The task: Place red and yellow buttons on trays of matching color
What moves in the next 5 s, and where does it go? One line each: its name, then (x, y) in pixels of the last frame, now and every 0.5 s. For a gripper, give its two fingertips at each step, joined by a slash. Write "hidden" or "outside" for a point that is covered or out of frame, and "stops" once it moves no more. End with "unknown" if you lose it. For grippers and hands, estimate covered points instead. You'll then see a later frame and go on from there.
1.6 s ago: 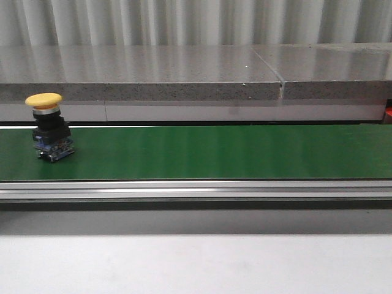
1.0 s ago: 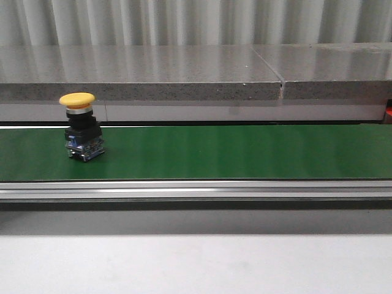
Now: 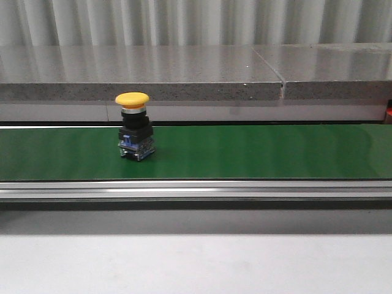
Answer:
yellow mushroom button: (135, 126) (158, 126) (181, 126) (205, 126) (232, 126) (259, 126) (284, 125) (308, 125) (333, 125) (357, 125) (377, 125)
red mushroom button: hidden hidden hidden hidden hidden hidden (9, 143) (23, 136) (37, 130) (60, 130) (84, 130)

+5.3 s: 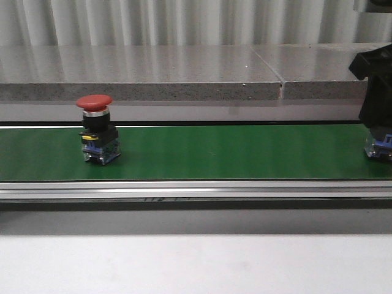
red mushroom button: (99, 129) (123, 129) (148, 129) (172, 129) (197, 129) (222, 129) (248, 128) (273, 128) (300, 128) (326, 128) (352, 127)
black robot gripper: (374, 128)/(383, 118) outside outside outside outside outside outside outside outside outside (363, 116)/(369, 107)

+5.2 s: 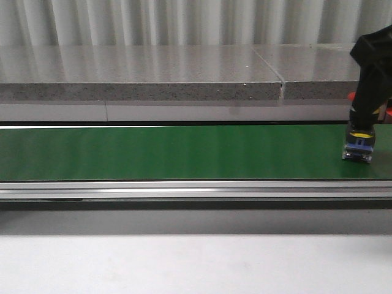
red mushroom button: (363, 127) (380, 119) hidden hidden hidden hidden hidden hidden hidden hidden hidden
black robot gripper: (363, 116)/(369, 107) (372, 124)/(379, 115) outside outside outside outside outside outside outside outside outside

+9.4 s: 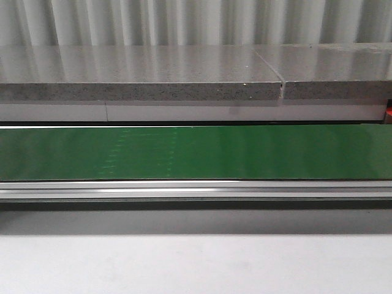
red mushroom button: hidden hidden hidden hidden hidden hidden hidden (29, 129) (54, 128) (81, 128) (107, 127)

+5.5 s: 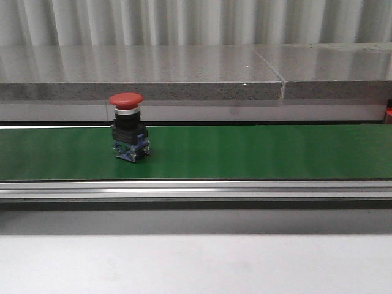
red mushroom button: (129, 127) (154, 127) (179, 127) (204, 127) (228, 127) (252, 127) (276, 126) (303, 126) (331, 117) (361, 102) (391, 87)
yellow mushroom button: hidden hidden hidden hidden (2, 142) (7, 130) (25, 127) (49, 127) (74, 127) (99, 126) (124, 126)

